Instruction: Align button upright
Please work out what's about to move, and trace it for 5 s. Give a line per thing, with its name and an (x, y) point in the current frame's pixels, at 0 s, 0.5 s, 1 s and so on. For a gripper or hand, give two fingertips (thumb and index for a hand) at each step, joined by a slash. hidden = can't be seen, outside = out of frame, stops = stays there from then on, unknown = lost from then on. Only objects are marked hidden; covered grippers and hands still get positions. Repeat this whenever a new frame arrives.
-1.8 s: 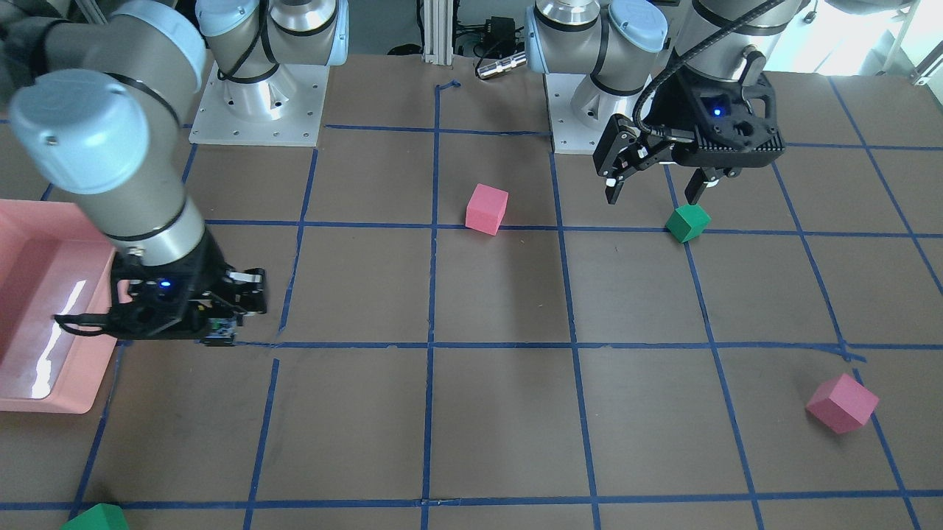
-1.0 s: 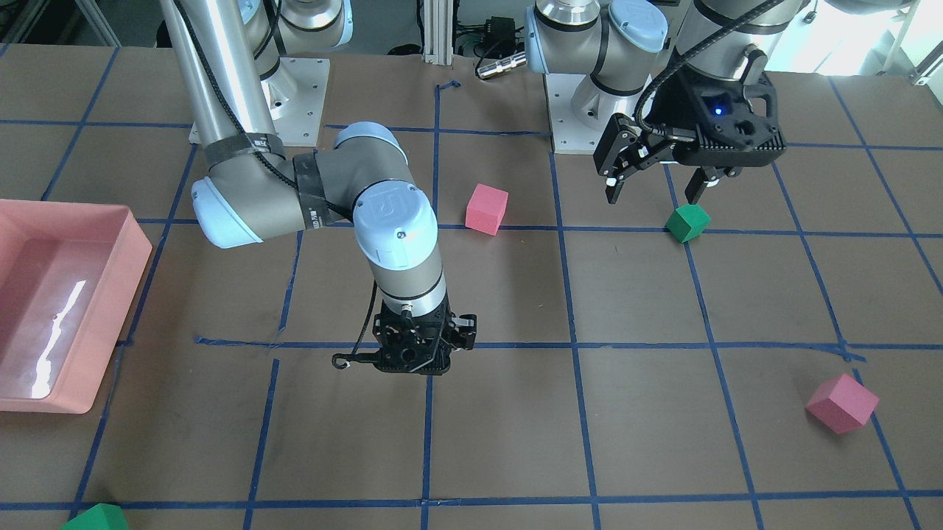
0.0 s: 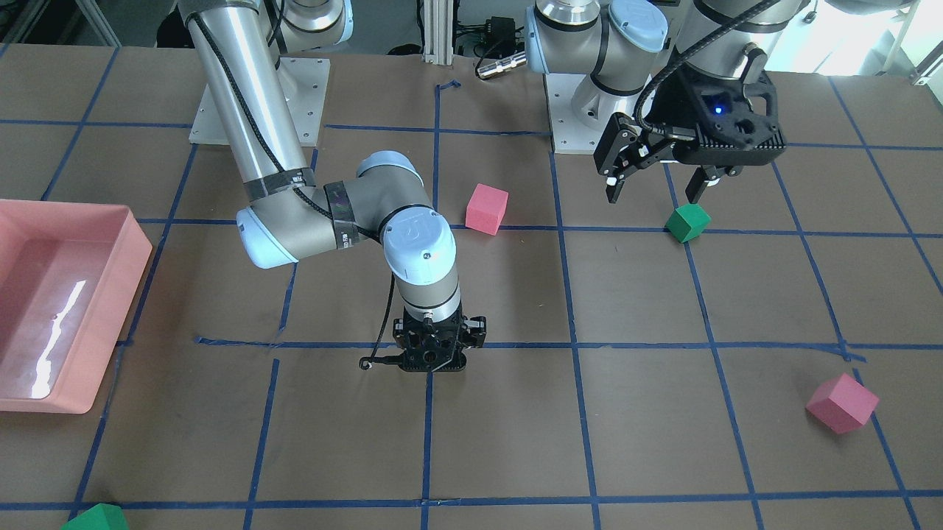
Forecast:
robot's left gripper: (686, 198)/(613, 198) (685, 198)/(612, 198) (682, 199)/(610, 199) (643, 203)/(575, 203) (545, 243)/(485, 244) (505, 282)/(450, 283) (491, 308)/(441, 307) (485, 328)/(436, 327) (475, 330)/(430, 327) (472, 331)/(429, 329) (462, 337)/(436, 336)
robot's right gripper: (457, 348)/(433, 348) (463, 338)/(424, 340) (435, 317)/(377, 320) (335, 243)/(268, 244) (291, 188)/(221, 188) (277, 187)/(206, 186) stops

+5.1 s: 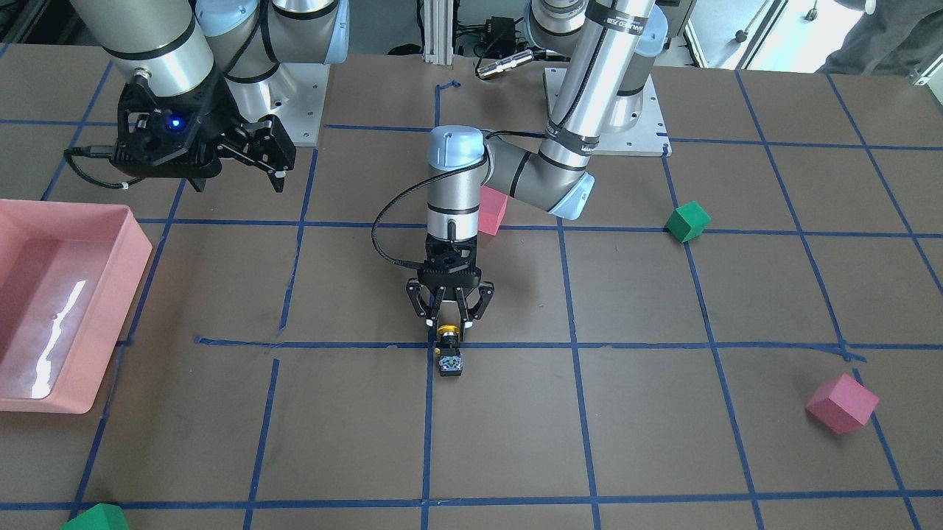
yellow-capped black push button: (448, 352) (449, 357) (465, 365) (454, 352) (436, 335) stops
hand on the left: outside (832, 34)/(821, 34) (730, 51)/(737, 58) outside outside outside outside outside outside outside outside
robot's left gripper: (461, 338)/(436, 337) (462, 347)/(438, 346) (475, 351)/(449, 355) (459, 328)/(440, 341) (435, 319)/(423, 338) (427, 315)/(417, 336) (438, 320)/(428, 340) (442, 319)/(429, 347) (470, 310)/(444, 355) (556, 322)/(507, 346) (617, 282)/(551, 280)

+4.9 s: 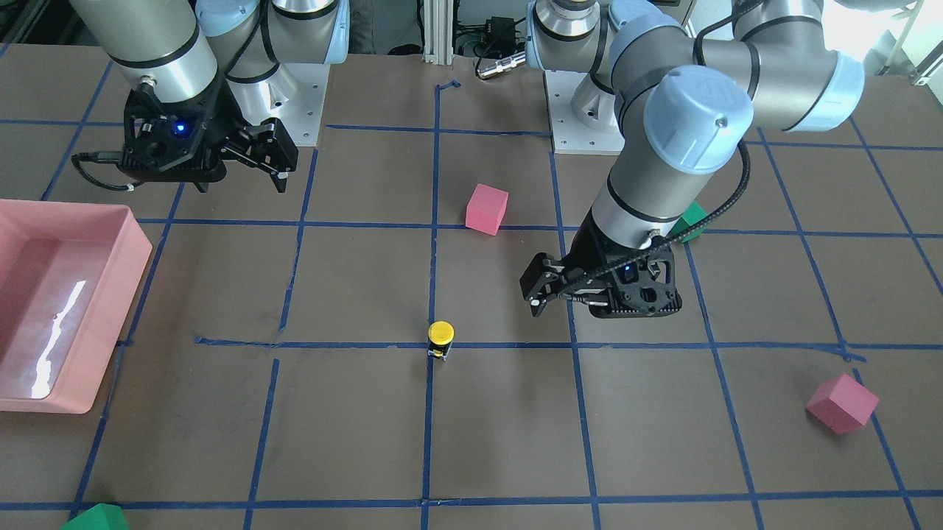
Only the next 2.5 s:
robot's left gripper: (610, 293)/(545, 292) (645, 233)/(573, 228) (645, 193)/(576, 190) (645, 184)/(576, 181) stops

